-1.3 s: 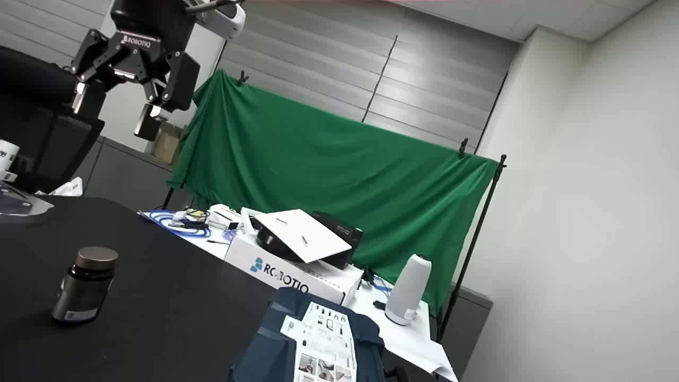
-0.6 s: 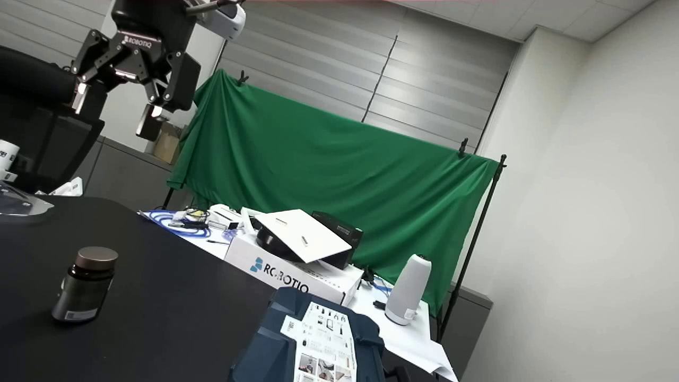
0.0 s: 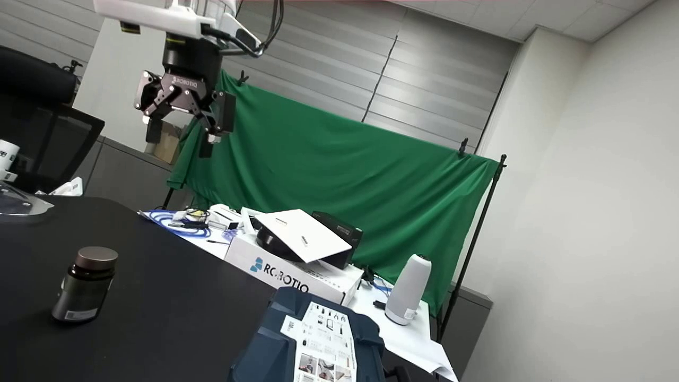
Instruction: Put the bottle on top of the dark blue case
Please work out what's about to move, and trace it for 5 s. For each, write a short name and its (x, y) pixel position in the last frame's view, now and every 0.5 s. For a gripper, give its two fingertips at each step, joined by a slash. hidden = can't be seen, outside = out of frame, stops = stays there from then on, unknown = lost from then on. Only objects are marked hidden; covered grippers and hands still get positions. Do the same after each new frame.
dark bottle with brown cap: (85, 285) (85, 285) (85, 285) (85, 285) (85, 285) (85, 285) (85, 285) (99, 278) (146, 263) (211, 257) (265, 272)
gripper: (204, 157)/(156, 143) (180, 189)/(134, 175) (161, 223)/(113, 211) (146, 237)/(96, 224) (144, 239)/(94, 225) (135, 253)/(83, 238) (122, 264)/(76, 251) (118, 265)/(85, 256) (166, 239)/(136, 230) (235, 237)/(204, 228) (293, 250)/(260, 237)

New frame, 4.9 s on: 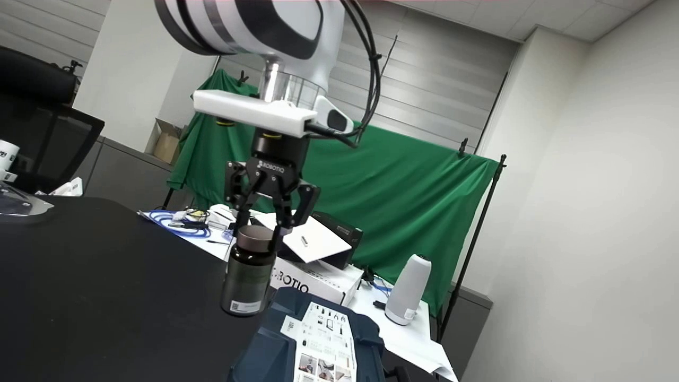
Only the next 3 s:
dark bottle with brown cap: (248, 271) (304, 279) (324, 302) (337, 326) (341, 339) (344, 351) (347, 361)
gripper: (275, 249)/(243, 237) (331, 255)/(299, 242) (350, 282)/(320, 266) (364, 312)/(334, 293) (369, 346)/(338, 324) (377, 340)/(336, 313) (381, 272)/(335, 248)

